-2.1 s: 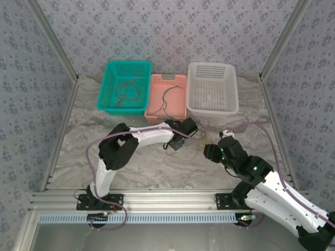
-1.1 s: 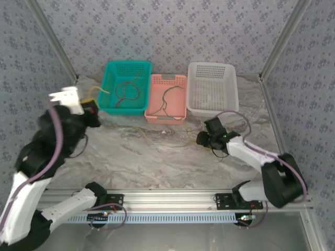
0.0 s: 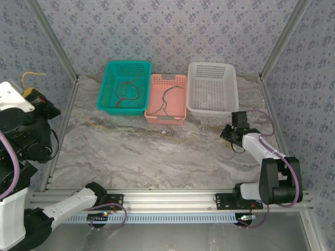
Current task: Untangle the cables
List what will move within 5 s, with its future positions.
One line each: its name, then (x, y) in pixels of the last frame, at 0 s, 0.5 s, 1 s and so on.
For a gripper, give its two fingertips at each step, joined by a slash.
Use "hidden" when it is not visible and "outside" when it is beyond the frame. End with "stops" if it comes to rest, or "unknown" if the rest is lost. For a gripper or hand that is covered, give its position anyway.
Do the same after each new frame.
yellow cable: (97, 119) (119, 119) (127, 118) (123, 118) (83, 116) (76, 100) (127, 96) (152, 107) (162, 115) (170, 117) (186, 97)
yellow cable: (216, 137) (214, 139) (205, 139) (206, 140) (221, 140) (220, 140) (206, 140) (203, 139) stops
yellow cable: (217, 143) (216, 144) (209, 144) (211, 145) (225, 145) (225, 145) (212, 144) (208, 142) stops
robot's left gripper: (34, 89)/(34, 89) (83, 84)/(83, 84) (96, 87)/(96, 87) (98, 87)/(98, 87) (31, 98)/(31, 98) (76, 75)/(76, 75) (115, 55)/(115, 55) (146, 63)/(146, 63) (158, 65)/(158, 65) (154, 59)/(169, 58) (118, 72)/(138, 67)
robot's right gripper: (227, 135)/(228, 135) (221, 134)/(227, 137) (201, 134)/(212, 135) (196, 137)/(197, 137) (229, 134)/(229, 134) (206, 126)/(207, 126) (184, 127)/(193, 126) (174, 113)/(184, 109) (150, 102)/(157, 97) (165, 80)/(165, 80) (203, 38)/(203, 38)

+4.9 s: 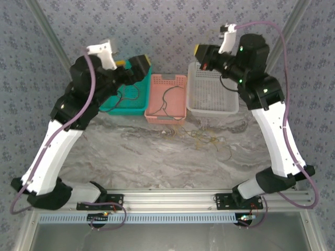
yellow cable: (181, 102) (210, 75) (224, 63) (216, 78) (208, 91) (205, 94) (205, 92) (205, 92) (205, 92) (205, 92) hidden
yellow cable: (202, 138) (202, 138) (202, 138) (202, 138) (202, 138) (202, 138) (202, 138) (190, 132) (179, 125) (167, 119) (170, 119)
yellow cable: (208, 142) (208, 142) (208, 142) (208, 142) (208, 142) (208, 142) (208, 142) (193, 140) (177, 138) (161, 135) (167, 140)
robot's left gripper: (125, 62)/(146, 57) (135, 117)/(152, 116) (157, 136)/(170, 137) (158, 130)/(171, 131) (156, 128)/(170, 129) (155, 130)/(169, 131) (145, 140)/(156, 139) (138, 145)/(149, 143) (139, 145)/(149, 143) (145, 142)/(155, 140) (147, 135)/(157, 134)
robot's right gripper: (196, 48)/(196, 48) (232, 7)/(232, 7) (240, 2)/(240, 2) (214, 53)/(214, 53) (210, 71)/(210, 71) (207, 82)/(214, 86) (190, 116)/(197, 116) (177, 132)/(184, 131) (176, 126)/(176, 126) (174, 95)/(174, 95) (173, 94)/(173, 94)

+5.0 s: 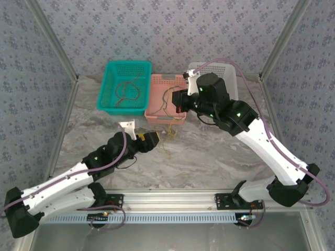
yellow cable: (170, 119) (172, 117) (174, 115) (175, 113) (169, 106) (173, 107) (183, 101) (211, 84) (212, 89) stops
yellow cable: (167, 140) (170, 138) (173, 136) (168, 132) (160, 142) (160, 147) stops
robot's left gripper: (147, 135)/(157, 133) (161, 131)/(170, 132) (170, 125)/(182, 129) (165, 123)/(165, 123) (138, 107)/(138, 107) (144, 108)/(144, 108) (159, 109)/(159, 109) (198, 99)/(198, 99) (205, 77)/(205, 77) (201, 93)/(201, 93) (196, 94)/(208, 94)
robot's right gripper: (173, 94)/(173, 94) (178, 93)/(178, 93) (178, 94)/(179, 94) (191, 93)/(192, 93) (205, 93)/(205, 93) (206, 94)/(206, 94) (217, 84)/(217, 84) (232, 47)/(232, 47) (224, 52)/(224, 52) (223, 65)/(224, 66) (223, 63)/(229, 69)

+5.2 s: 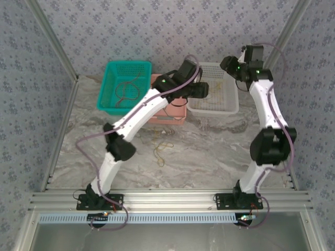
yellow cable: (160, 147) (160, 147) (160, 147) (160, 145) (160, 142) (168, 138) (177, 138) (186, 138) (194, 138) (194, 140) (195, 142)
robot's left gripper: (191, 89)/(204, 90) (144, 124)/(152, 122) (129, 145)/(137, 142) (129, 144)/(136, 141) (134, 144)/(143, 140) (144, 144)/(156, 137) (157, 144)/(167, 134) (151, 141)/(156, 138) (163, 147)/(169, 147) (161, 140)/(173, 142) (158, 137)/(168, 133)
robot's right gripper: (223, 64)/(230, 69) (178, 124)/(187, 123) (162, 141)/(170, 144) (161, 144)/(162, 145) (162, 133)/(162, 133) (180, 121)/(180, 121) (190, 121)/(191, 121) (203, 119)/(204, 119) (214, 119)/(214, 119) (217, 119)/(217, 119) (225, 122)/(225, 122)

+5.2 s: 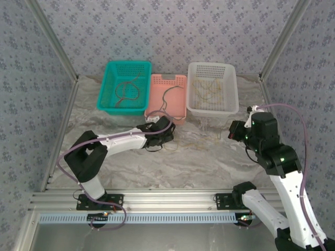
yellow cable: (195, 143) (196, 143) (197, 142) (197, 142) (194, 139) (190, 131) (194, 121) (198, 112) (227, 70) (233, 55) (229, 66)
robot's left gripper: (159, 138)/(168, 135) (161, 136)/(168, 133) (164, 132)/(171, 132) (167, 133)/(173, 134) (168, 135)/(168, 135) (92, 119)/(92, 119) (73, 135)/(73, 135) (82, 144)/(82, 144) (141, 118)/(141, 118) (189, 82)/(189, 82) (202, 81)/(202, 81)
robot's right gripper: (233, 124)/(233, 124) (239, 123)/(239, 123) (239, 121)/(240, 121) (239, 120)/(239, 120) (239, 120)/(240, 120) (251, 120)/(251, 120) (267, 109)/(267, 109) (267, 64)/(267, 64) (256, 24)/(256, 24) (256, 7)/(256, 7) (246, 23)/(246, 23)

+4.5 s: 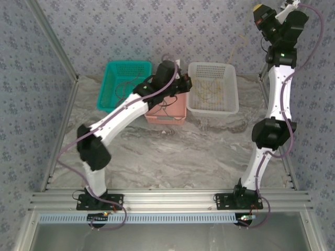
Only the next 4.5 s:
yellow cable: (233, 55) (229, 66) (217, 85) (215, 93) (214, 94) stops
robot's left gripper: (190, 82)/(190, 82) (202, 82)/(202, 82) (205, 97)/(208, 97) (195, 94)/(206, 93) (170, 94)/(181, 91) (124, 110)/(140, 102) (86, 142)/(104, 132) (85, 132)/(104, 126) (88, 125)/(106, 121) (90, 123)/(108, 120)
robot's right gripper: (257, 7)/(257, 7) (245, 24)/(245, 24) (222, 47)/(222, 47) (210, 63)/(210, 63) (209, 71)/(215, 76) (227, 83)/(244, 92) (251, 122)/(270, 133) (234, 129)/(253, 133) (227, 125)/(245, 128) (225, 117)/(243, 119)

